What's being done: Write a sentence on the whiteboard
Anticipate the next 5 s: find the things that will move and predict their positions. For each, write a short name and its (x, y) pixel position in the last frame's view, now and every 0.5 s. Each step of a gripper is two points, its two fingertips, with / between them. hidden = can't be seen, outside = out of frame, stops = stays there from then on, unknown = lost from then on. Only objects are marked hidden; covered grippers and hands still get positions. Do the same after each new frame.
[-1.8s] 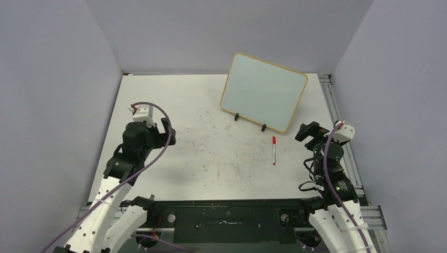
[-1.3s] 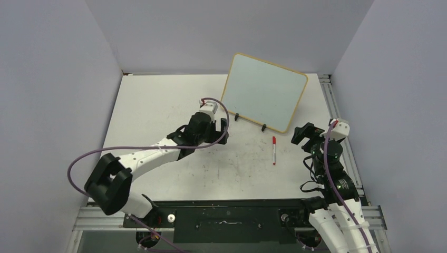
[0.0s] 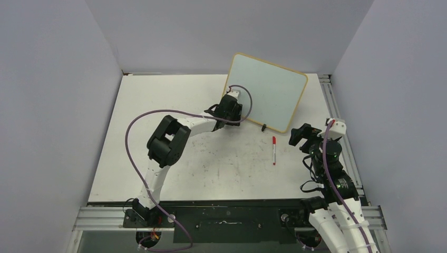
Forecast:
yellow-framed whiteboard: (264, 93) (264, 93) (263, 93) (261, 94) (248, 99) (235, 108) (228, 116) (227, 120) (226, 120) stops
robot's left gripper: (231, 119)/(239, 120) (233, 117)/(238, 118) (235, 117)/(238, 118) (234, 118)/(237, 119) (222, 128)/(225, 128) (214, 139)/(217, 139) (211, 151)/(214, 151) (211, 157)/(215, 156) stops
robot's right gripper: (293, 129)/(314, 135) (293, 130)/(313, 135) (293, 130)/(313, 135) (292, 130)/(313, 135) (292, 130)/(313, 135) (291, 130)/(312, 135) (284, 132)/(303, 136) (269, 135)/(285, 136) (260, 130)/(275, 129) (256, 132)/(271, 130) (249, 135)/(264, 131)

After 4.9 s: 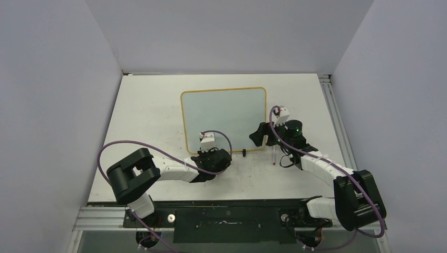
white marker with red tip: (274, 151) (274, 151) (274, 151) (274, 151) (274, 151) (274, 151) (274, 150) (271, 153) (257, 171) (241, 193) (234, 206)
red marker cap: hidden hidden hidden hidden hidden hidden hidden (270, 143) (252, 160) hidden hidden
robot's left gripper: (211, 158)/(214, 157) (209, 158)/(215, 158) (201, 159)/(219, 157) (190, 130)/(212, 132) (170, 119)/(193, 124) (169, 121)/(192, 126) (169, 121)/(192, 126) (176, 126)/(197, 135) (199, 142)/(214, 160) (219, 177)/(222, 202) (223, 192)/(222, 210)
robot's right gripper: (250, 136)/(264, 131) (252, 133)/(268, 131) (269, 135)/(287, 138) (265, 153)/(282, 154) (271, 158)/(281, 159) (272, 157)/(278, 157) (273, 156)/(275, 156) (271, 157)/(274, 158) (261, 177)/(263, 177) (241, 198)/(243, 197) (235, 209)/(237, 208)

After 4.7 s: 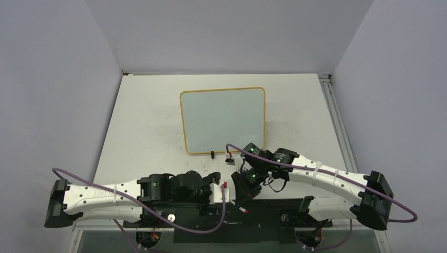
white marker with red tip: (234, 203) (235, 208) (235, 204) (232, 192) (231, 180) (233, 183) (233, 183) (233, 183) (235, 180) (239, 176) (246, 172)
robot's left gripper: (222, 187)/(222, 208) (222, 194)/(221, 208) (220, 198)/(219, 202) (216, 192)/(217, 195) (217, 185)/(217, 188) (218, 188)/(218, 191) (218, 188)/(219, 191) (219, 190)/(219, 193) (220, 187)/(220, 190) (226, 179)/(227, 182) (219, 179)/(220, 182)
robot's right gripper: (237, 206)/(238, 205) (237, 211)/(239, 210) (238, 211)/(240, 210) (233, 195)/(243, 190) (234, 179)/(245, 170) (228, 184)/(236, 178) (227, 188)/(233, 184) (229, 185)/(231, 184) (232, 183)/(233, 181) (238, 176)/(240, 175) (247, 174)/(249, 172)

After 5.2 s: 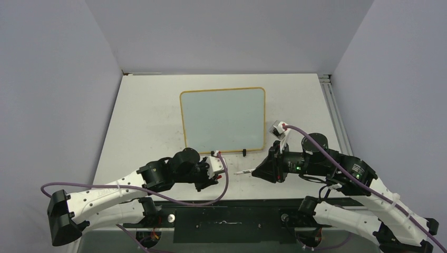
white marker with red tip: (250, 171) (254, 162) (253, 159) (251, 158) (252, 157) (253, 157) (251, 153) (236, 147) (214, 140) (204, 129) (200, 123)
red marker cap: (218, 178) hidden hidden hidden hidden (207, 185) stops
robot's left gripper: (217, 178)/(218, 181) (211, 173)/(212, 175) (200, 182)/(202, 183) (201, 182)/(206, 184) (200, 181)/(209, 184) (197, 168)/(213, 172) (182, 142)/(198, 145) (172, 128)/(185, 128) (171, 118)/(181, 117) (171, 114)/(178, 114) (177, 115)/(182, 114)
robot's right gripper: (252, 172)/(254, 170) (256, 163)/(258, 161) (252, 159)/(254, 157) (250, 159)/(253, 158) (252, 159)/(254, 157) (253, 159)/(256, 157) (252, 156)/(254, 154) (233, 149)/(236, 147) (211, 141)/(214, 140) (201, 130)/(204, 128) (198, 124)/(200, 122)

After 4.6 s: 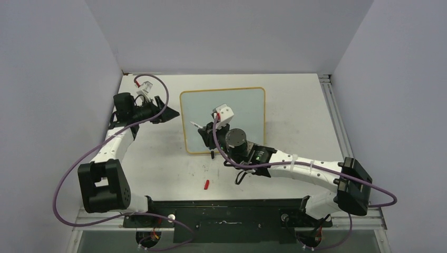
white marker with red tip: (202, 129) (200, 121) (197, 117) (195, 114) (196, 114) (197, 114) (197, 113) (202, 114) stops
robot's left gripper: (172, 114)/(178, 113) (178, 115)/(183, 115) (181, 117)/(184, 116) stops
robot's right gripper: (200, 128)/(203, 127) (197, 122)/(200, 120) (196, 116)/(198, 115) (194, 114)/(196, 113) (194, 114)/(196, 113) (196, 113)/(198, 112) (198, 114)/(200, 113) (203, 114)/(206, 113) (200, 117)/(203, 116) stops

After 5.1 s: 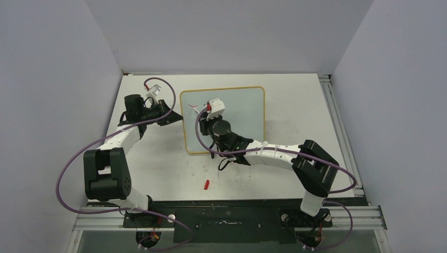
white marker with red tip: (200, 115) (200, 115) (201, 121) (202, 125) (206, 123) (209, 120) (208, 120) (206, 120) (205, 120) (204, 122) (207, 124)
robot's right gripper: (199, 116)/(202, 115) (200, 116)/(202, 115) (200, 123)/(203, 122) (201, 129)/(204, 128) (204, 124)/(207, 123) (206, 121)/(209, 120) (206, 121)/(209, 120) (205, 122)/(208, 121) (204, 121)/(207, 120) (203, 124)/(206, 123) (206, 127)/(209, 126)

